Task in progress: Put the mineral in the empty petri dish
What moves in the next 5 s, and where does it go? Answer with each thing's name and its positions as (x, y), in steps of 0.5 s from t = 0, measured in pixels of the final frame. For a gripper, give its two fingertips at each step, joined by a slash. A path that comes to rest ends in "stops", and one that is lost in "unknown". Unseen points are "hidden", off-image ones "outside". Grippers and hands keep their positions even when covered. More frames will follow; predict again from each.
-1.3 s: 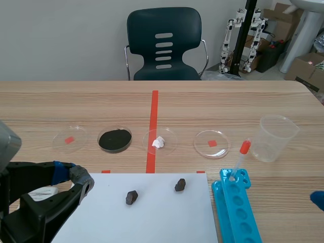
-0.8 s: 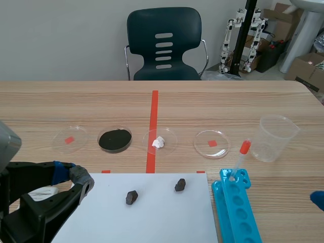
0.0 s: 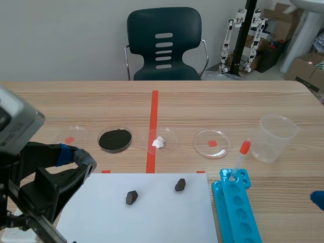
grey mineral rock: (85, 160) (59, 137) (65, 130) (66, 130) (65, 135) (68, 135) stops
robot's left gripper: (78, 155)/(86, 161) (48, 133)/(56, 133) (53, 118)/(60, 118) (64, 124)/(71, 125) (58, 134)/(65, 134) (63, 133)/(70, 134) (53, 132)/(79, 132) (47, 121)/(82, 122) stops

